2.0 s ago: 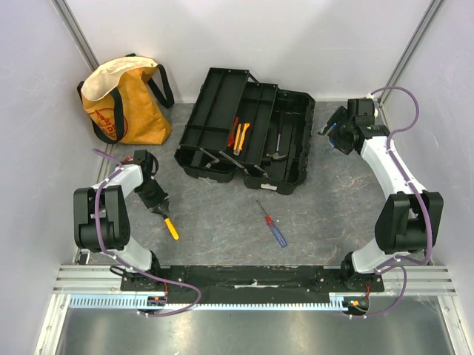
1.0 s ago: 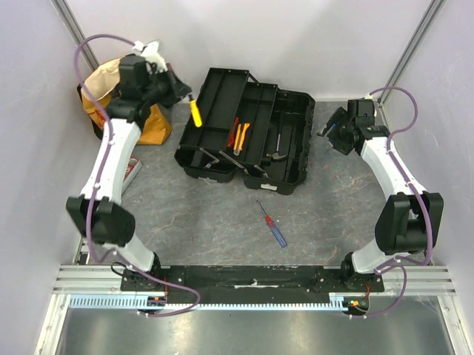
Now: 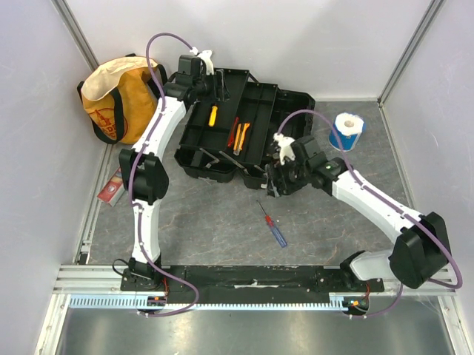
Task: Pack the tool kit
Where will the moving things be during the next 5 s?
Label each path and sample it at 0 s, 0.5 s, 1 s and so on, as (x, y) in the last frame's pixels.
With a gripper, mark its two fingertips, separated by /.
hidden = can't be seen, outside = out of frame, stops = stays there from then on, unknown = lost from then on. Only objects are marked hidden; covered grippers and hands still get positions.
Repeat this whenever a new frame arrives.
blue and red screwdriver: (272, 224) (272, 224) (270, 221) (249, 160) (234, 118) (230, 109) (225, 100) (222, 102) stops
robot's left gripper: (214, 96)/(228, 95) (188, 81)/(207, 79) (158, 101)/(173, 92) (153, 110)/(167, 100) (162, 123)/(174, 116) (168, 138)/(180, 132) (172, 138)/(183, 133) (176, 130)/(187, 127) (187, 138)/(195, 137) (188, 137)/(192, 137) (182, 136)/(186, 136)
robot's right gripper: (266, 193)/(282, 186) (262, 222)/(274, 214) (269, 221)/(269, 221) (245, 173)/(245, 173) (241, 105)/(241, 105) (234, 96)/(234, 96) (231, 96)/(241, 100) (258, 95)/(272, 101) (294, 123)/(307, 130) (293, 138)/(305, 144) (302, 129)/(317, 136)

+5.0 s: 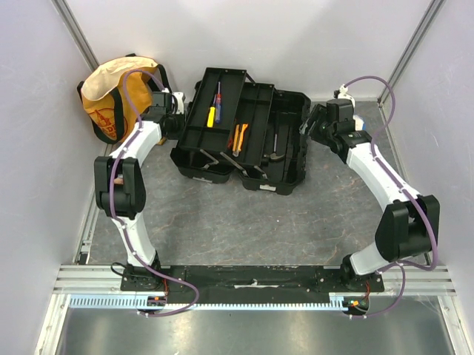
yellow-handled screwdriver: (212, 112) (216, 109) (226, 107) (230, 108) hidden hidden hidden hidden hidden hidden hidden
blue and red screwdriver: (218, 103) (222, 100) (233, 99) (238, 100) hidden hidden hidden hidden hidden hidden hidden
black plastic toolbox: (241, 132) (237, 130) (236, 126) (237, 121) (239, 119) (242, 118) (247, 119) (253, 122) (257, 130) (254, 132) (243, 132)
robot's left gripper: (181, 136)/(186, 135) (176, 125)/(181, 126) (182, 107)/(187, 109) (200, 95)/(205, 98) (220, 95)/(224, 99) (234, 96)/(240, 104) (272, 93)/(291, 106) (225, 71)/(249, 76) (216, 103)/(235, 104) (217, 121)/(231, 118) (210, 130)/(222, 125)
robot's right gripper: (303, 128)/(318, 135) (290, 154)/(301, 158) (285, 154)/(292, 158) (276, 151)/(283, 154) (275, 151)/(282, 154) (275, 151)/(282, 154) (280, 149)/(287, 153) (287, 138)/(300, 146) (306, 135)/(320, 146) (280, 128)/(291, 136) (257, 134)/(265, 138)

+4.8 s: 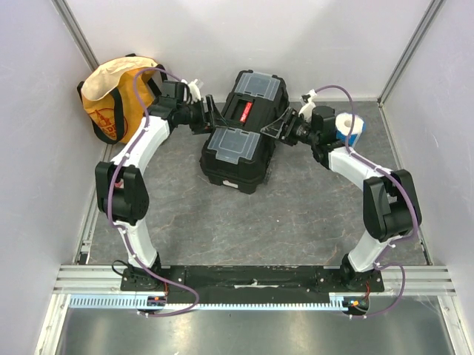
robot's left gripper: (215, 130)/(227, 125) (210, 130)/(221, 126) (212, 139)/(220, 135) (212, 142)/(223, 137) (211, 116)/(223, 111) (214, 117)/(225, 112) stops
robot's right gripper: (262, 132)/(270, 136) (268, 128)/(280, 137) (288, 127)/(290, 148) (291, 123)/(285, 143) (290, 118)/(281, 136) (289, 117)/(285, 133) (292, 118)/(293, 123) (295, 118)/(297, 120) (284, 102)/(292, 106) (277, 90)/(284, 95) (279, 91)/(281, 96)

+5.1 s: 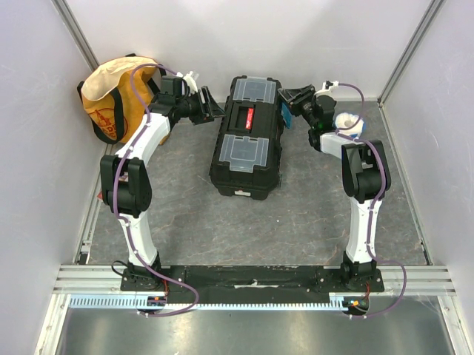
black plastic toolbox: (248, 138) (248, 138) (248, 138) (246, 141) (240, 152) (236, 161) stops
robot's left gripper: (214, 118)/(225, 114) (209, 110)/(224, 104) (216, 114)/(231, 109) (224, 127)/(235, 124) (215, 145)/(225, 143) (198, 124)/(219, 125) (182, 125)/(198, 121) (194, 129)/(207, 125) (204, 137)/(214, 132) (200, 107)/(212, 103) (214, 126)/(223, 122)
robot's right gripper: (279, 91)/(281, 96) (286, 78)/(298, 91) (274, 105)/(290, 113) (262, 129)/(275, 133) (254, 153)/(266, 155) (260, 130)/(282, 133) (296, 125)/(296, 125) (287, 145)/(287, 145) (281, 142)/(281, 142) (280, 144)/(280, 144) (279, 149)/(279, 149)

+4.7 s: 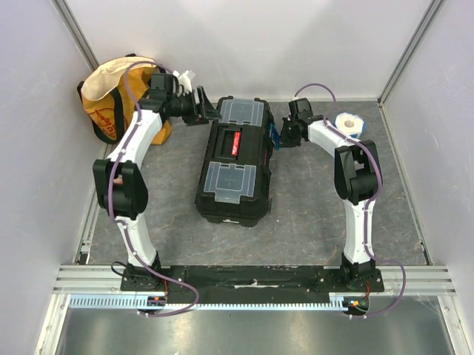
black plastic toolbox: (236, 161) (236, 161) (235, 161) (235, 161) (235, 160) (235, 160) (234, 159) (233, 147) (233, 138) stops
robot's left gripper: (209, 121)/(220, 116) (215, 125)/(221, 122) (216, 126)/(221, 124) (217, 126)/(221, 124) (209, 124)/(219, 118) (199, 124)/(211, 119) (209, 147)/(219, 145) (211, 128)/(220, 125) (204, 115)/(220, 110) (198, 132)/(214, 128) (201, 138)/(216, 133)
robot's right gripper: (280, 146)/(280, 146) (278, 150)/(278, 150) (274, 151)/(274, 151) (266, 147)/(266, 147) (275, 141)/(281, 143) (271, 130)/(290, 135) (253, 144)/(264, 145) (253, 126)/(261, 128) (272, 125)/(287, 135) (272, 158)/(277, 163) (263, 156)/(263, 156)

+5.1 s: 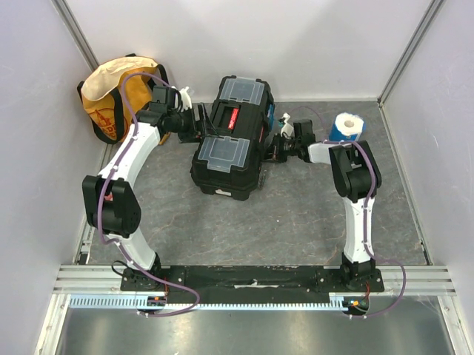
robot's right gripper: (259, 160)/(259, 160) (259, 174)/(259, 174) (262, 176)/(262, 176) (258, 184)/(258, 184) (258, 181)/(260, 181) (256, 180)/(264, 186) (246, 161)/(251, 170) (244, 166)/(251, 173) (243, 169)/(253, 178) (249, 171)/(254, 175) (259, 180)/(259, 180)

